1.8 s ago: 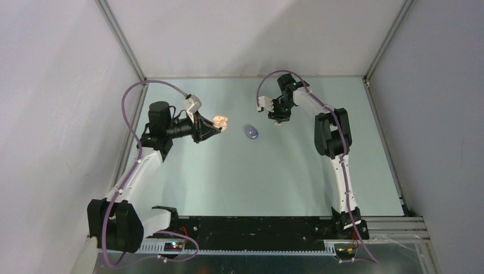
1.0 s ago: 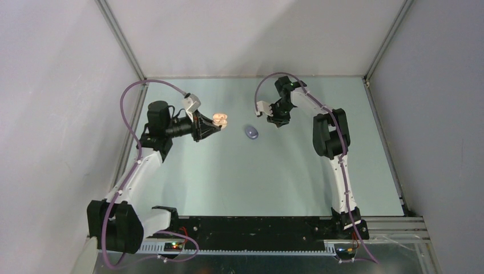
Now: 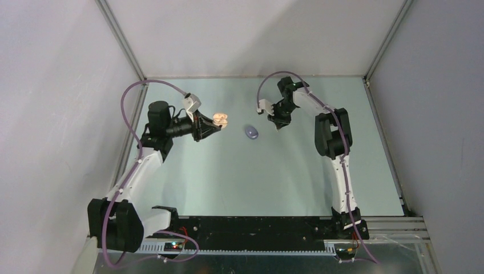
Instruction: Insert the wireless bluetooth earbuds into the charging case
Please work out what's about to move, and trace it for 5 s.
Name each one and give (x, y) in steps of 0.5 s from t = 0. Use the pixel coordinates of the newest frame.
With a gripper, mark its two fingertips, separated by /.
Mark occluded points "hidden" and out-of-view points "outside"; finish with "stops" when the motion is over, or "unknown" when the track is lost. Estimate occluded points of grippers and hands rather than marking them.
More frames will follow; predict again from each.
peach charging case: (220, 120) (235, 110) (242, 103) (242, 100) (241, 98) (240, 97) stops
robot's left gripper: (219, 125)/(220, 127) (235, 115)/(237, 117) (243, 107)/(245, 109) (243, 106)/(245, 109) (243, 105)/(245, 107) (243, 103)/(245, 105) stops
robot's right gripper: (278, 128)/(278, 126) (268, 101)/(269, 98) (252, 100)/(253, 97) (246, 91)/(247, 89) (243, 93)/(244, 90) (241, 95)/(242, 92) stops

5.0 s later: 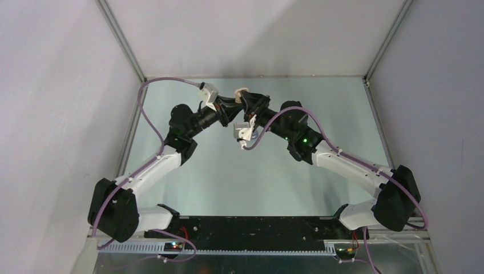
peach charging case: (240, 94) (239, 92) (238, 90) (237, 88) (236, 85) (235, 84) (235, 84) (235, 85) (235, 86) (235, 85) (224, 85)
robot's left gripper: (242, 100)/(244, 102) (241, 98)/(243, 100) (240, 96)/(242, 98) (239, 94)/(242, 96) (238, 90)/(240, 92) (237, 89)/(240, 91) (237, 89)/(240, 92) (238, 90)/(240, 93) (238, 92)/(240, 94) (238, 92)/(241, 94) (224, 89)/(227, 91)
robot's right gripper: (241, 95)/(241, 92) (242, 94)/(242, 91) (241, 92)/(242, 89) (240, 90)/(241, 87) (239, 86)/(240, 84) (238, 84)/(239, 81) (238, 83)/(239, 80) (236, 86)/(237, 84) (236, 91)/(237, 86) (236, 95)/(236, 87) (259, 101)/(265, 88)

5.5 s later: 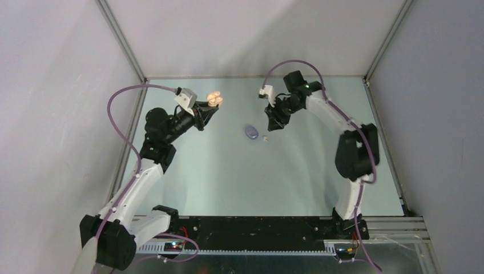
peach charging case: (215, 98) (215, 114) (215, 116) (215, 116) (215, 117) (215, 115) (228, 105) (241, 86) (241, 83) stops
small pale earbud: (265, 139) (265, 139) (266, 139) (266, 139) (266, 140) hidden (265, 76) (249, 76) (244, 80) (241, 82) hidden
robot's left gripper: (215, 104)/(217, 106) (214, 120)/(216, 122) (214, 122)/(216, 124) (213, 122)/(215, 124) (213, 122)/(215, 124) (213, 121)/(215, 123) (227, 113)/(229, 115) (241, 91)/(244, 93) stops
robot's right gripper: (268, 130)/(270, 125) (266, 132)/(268, 128) (264, 137)/(266, 132) (262, 138)/(264, 134) (263, 140)/(265, 136) (265, 140)/(266, 138) (272, 96)/(274, 94) (251, 72)/(254, 70) (246, 77)/(249, 75) (243, 79)/(246, 77) (239, 80)/(242, 77)

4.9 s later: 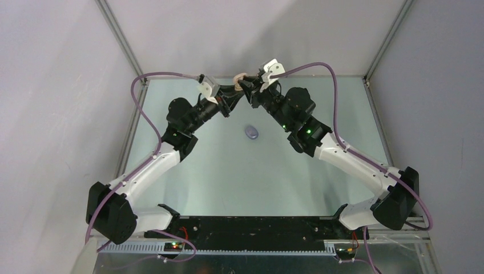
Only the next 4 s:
peach charging case: (240, 81) (239, 79) (239, 78) (236, 84) (238, 92) (240, 100) (241, 114) (240, 142) (235, 148)
robot's left gripper: (243, 87)/(245, 90) (242, 86)/(244, 88) (241, 85)/(244, 87) (237, 89)/(239, 92) (238, 110)/(239, 113) (238, 107)/(240, 110) (240, 116)/(241, 118) (238, 147)/(240, 146) (228, 147)/(240, 146)
robot's right gripper: (239, 79)/(243, 77) (237, 81)/(240, 79) (233, 85)/(243, 76) (255, 76)/(265, 61) (246, 113)/(248, 95) (241, 120)/(240, 102) (270, 124)/(281, 105) (288, 137)/(303, 124) (287, 126)/(304, 116)

